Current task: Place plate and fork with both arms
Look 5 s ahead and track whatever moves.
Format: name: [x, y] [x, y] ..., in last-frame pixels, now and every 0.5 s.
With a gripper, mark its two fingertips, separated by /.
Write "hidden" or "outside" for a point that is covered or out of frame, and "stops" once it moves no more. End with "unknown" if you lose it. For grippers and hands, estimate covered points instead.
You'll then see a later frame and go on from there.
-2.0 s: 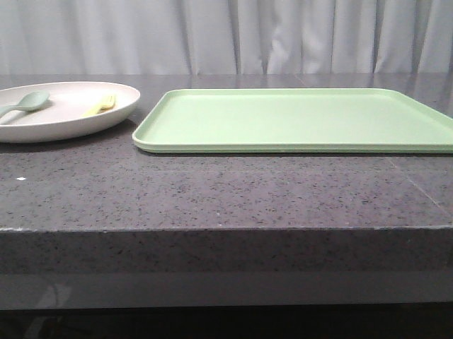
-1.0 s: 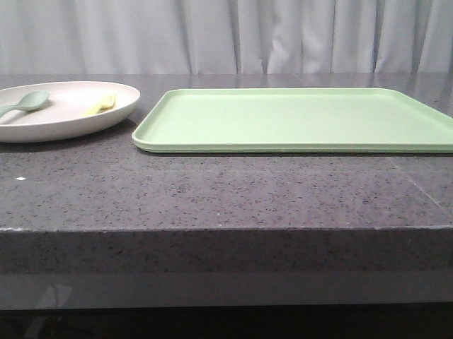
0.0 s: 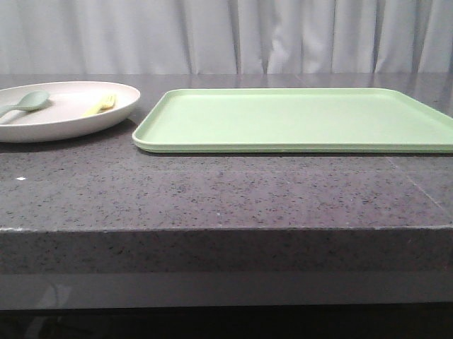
pale pink plate: [54, 112] [54, 112] [54, 112] [54, 112] [54, 112] [54, 112] [54, 112] [55, 107] [105, 81] [210, 38] [264, 69]
yellow plastic fork: [98, 107] [98, 107] [98, 107] [98, 107] [98, 107] [98, 107] [98, 107] [99, 104] [146, 80] [248, 35] [298, 69]
grey-green spoon: [21, 105] [21, 105] [21, 105] [21, 105] [21, 105] [21, 105] [21, 105] [21, 100] [68, 75] [171, 33] [223, 65]
robot's left gripper: outside outside outside outside outside outside outside outside [3, 62]/[5, 60] [139, 15]/[141, 14] [198, 87]/[200, 86]

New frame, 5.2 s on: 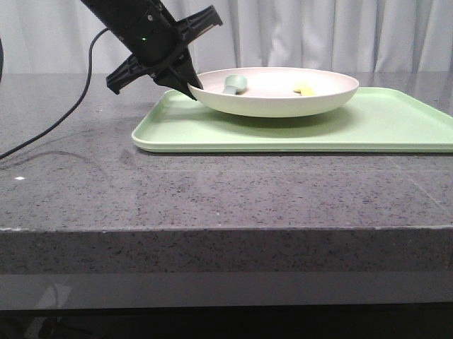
pale pink plate: [273, 92] [282, 105] stops
yellow plastic fork: [306, 93] [315, 107] stops
grey-green spoon: [233, 88] [239, 98] stops
robot's left gripper: [203, 99]/[205, 98] [209, 110]/[212, 108] [198, 115]/[222, 103] outside outside outside stops
robot's right gripper: outside outside outside outside outside outside outside outside [347, 28]/[375, 30] [317, 70]/[342, 72] [313, 97]/[338, 99]

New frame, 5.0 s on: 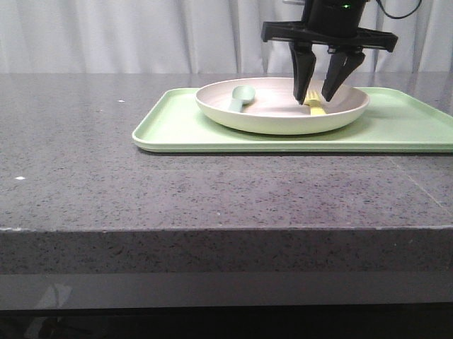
yellow plastic fork: [315, 107] [317, 107] [317, 107] [343, 68] [392, 72] [415, 100] [415, 110] [414, 122] stops
robot's right gripper: [313, 96]/[338, 98] [319, 105]/[339, 107] [319, 108]/[330, 109] [326, 76]/[337, 77] [399, 53]/[411, 55] [414, 108]/[426, 109] [413, 107]/[425, 108] [402, 110]/[428, 113] [410, 9]/[439, 12] outside outside

